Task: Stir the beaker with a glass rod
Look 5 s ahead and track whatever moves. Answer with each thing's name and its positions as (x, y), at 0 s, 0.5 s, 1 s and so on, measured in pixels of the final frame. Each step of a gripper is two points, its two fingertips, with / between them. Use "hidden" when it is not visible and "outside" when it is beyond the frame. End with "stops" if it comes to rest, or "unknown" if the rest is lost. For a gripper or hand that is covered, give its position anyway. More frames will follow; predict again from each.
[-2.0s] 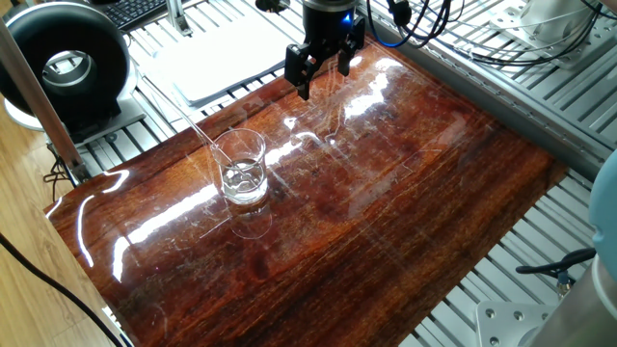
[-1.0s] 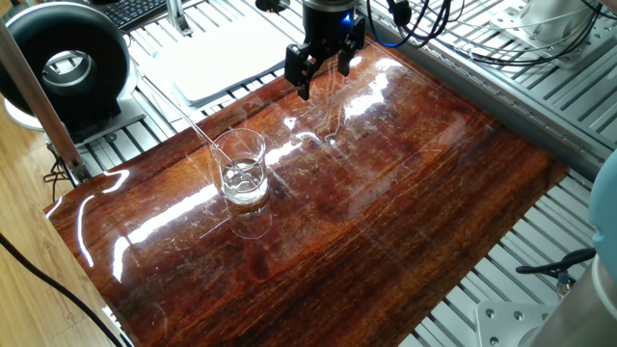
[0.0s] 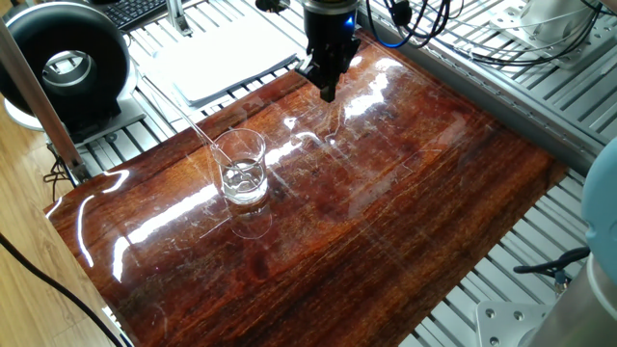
gripper: (327, 99)/(327, 98) (328, 92)/(328, 92) (301, 79)/(301, 79) (264, 79)/(264, 79) (224, 91)/(225, 90) (210, 96)/(210, 95) (222, 88)/(223, 87) (226, 81)/(226, 81) (213, 95)/(220, 77) (204, 105)/(213, 82) (203, 113)/(213, 88)

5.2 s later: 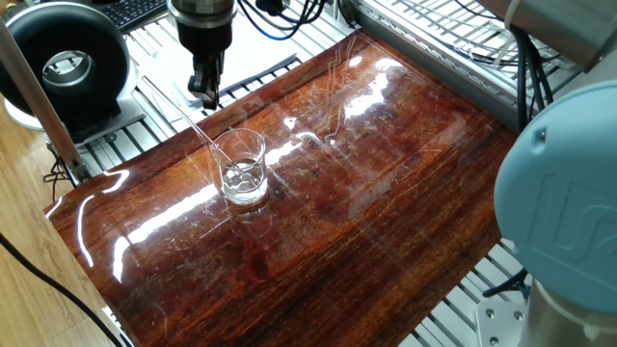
gripper: (205, 115)/(215, 90) (206, 119)/(217, 92) (191, 122)/(204, 95) (174, 125)/(189, 99) (166, 126)/(180, 101) (168, 124)/(180, 102) (175, 122)/(184, 104) (178, 122)/(187, 105) (177, 123)/(185, 108) stops

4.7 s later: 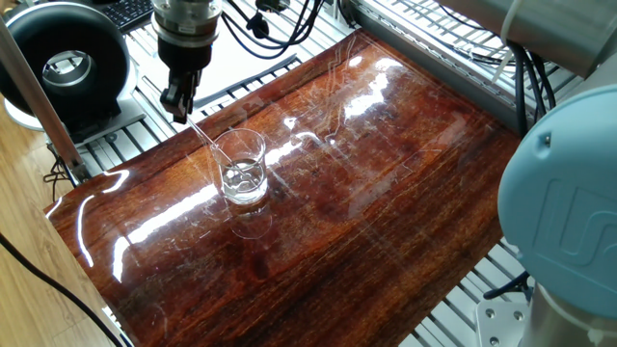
glass rod: (199, 128) (200, 128) (200, 128) (201, 127) (198, 124) (194, 118) (189, 111) (193, 109) (201, 108) (201, 107) (196, 106)
gripper: (179, 122)/(185, 111) (180, 121)/(185, 111) (180, 120)/(185, 112) (182, 116)/(183, 115) (180, 115)/(181, 114) (177, 102)/(177, 102) (166, 91)/(167, 90) (174, 90)/(174, 89) (186, 93)/(186, 92) (193, 90)/(194, 89) (183, 88)/(183, 87)

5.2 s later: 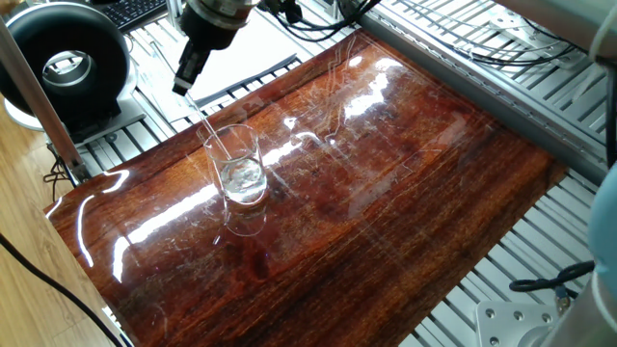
glass rod: (194, 106) (195, 110) (198, 111) (203, 111) (210, 110) (212, 108) (206, 108) (208, 109) (210, 108) (206, 109) (200, 112)
gripper: (180, 90)/(180, 90) (181, 96)/(181, 95) (183, 97)/(183, 97) (192, 97)/(192, 97) (199, 96)/(200, 95) (200, 92)/(200, 92) (190, 95)/(190, 95) (190, 99)/(190, 99) (199, 97)/(200, 96) (191, 96)/(191, 95) (183, 100)/(183, 99)

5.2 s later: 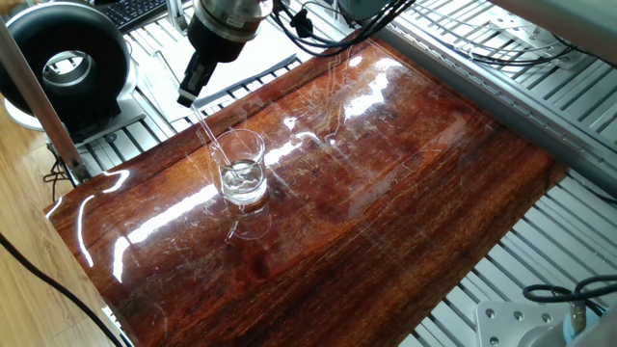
glass rod: (198, 113) (204, 111) (206, 107) (195, 113) (206, 114) (217, 115) (217, 115) (213, 116) (209, 118) stops
gripper: (185, 101)/(186, 101) (198, 99)/(198, 98) (191, 96)/(192, 95) (182, 101)/(183, 100) (192, 102)/(192, 101) (205, 102)/(206, 101) (217, 109)/(217, 109) (213, 110)/(213, 110) (201, 110)/(202, 110) (197, 110)/(198, 108) (192, 111)/(195, 106)

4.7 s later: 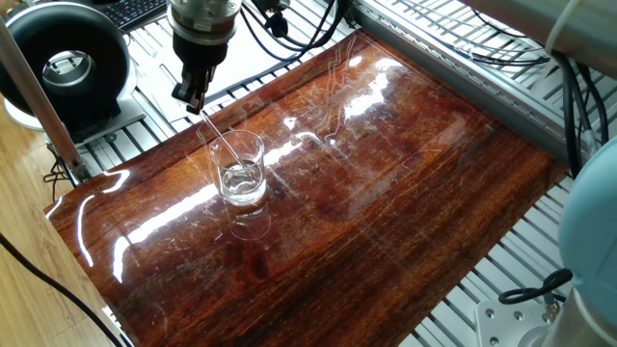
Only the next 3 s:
glass rod: (206, 119) (204, 119) (199, 120) (195, 124) stops
gripper: (195, 110)/(197, 107) (190, 111)/(194, 106) (183, 112)/(186, 105) (179, 114)/(185, 104) (182, 111)/(188, 100) (232, 87)/(233, 87) (263, 72)/(263, 71)

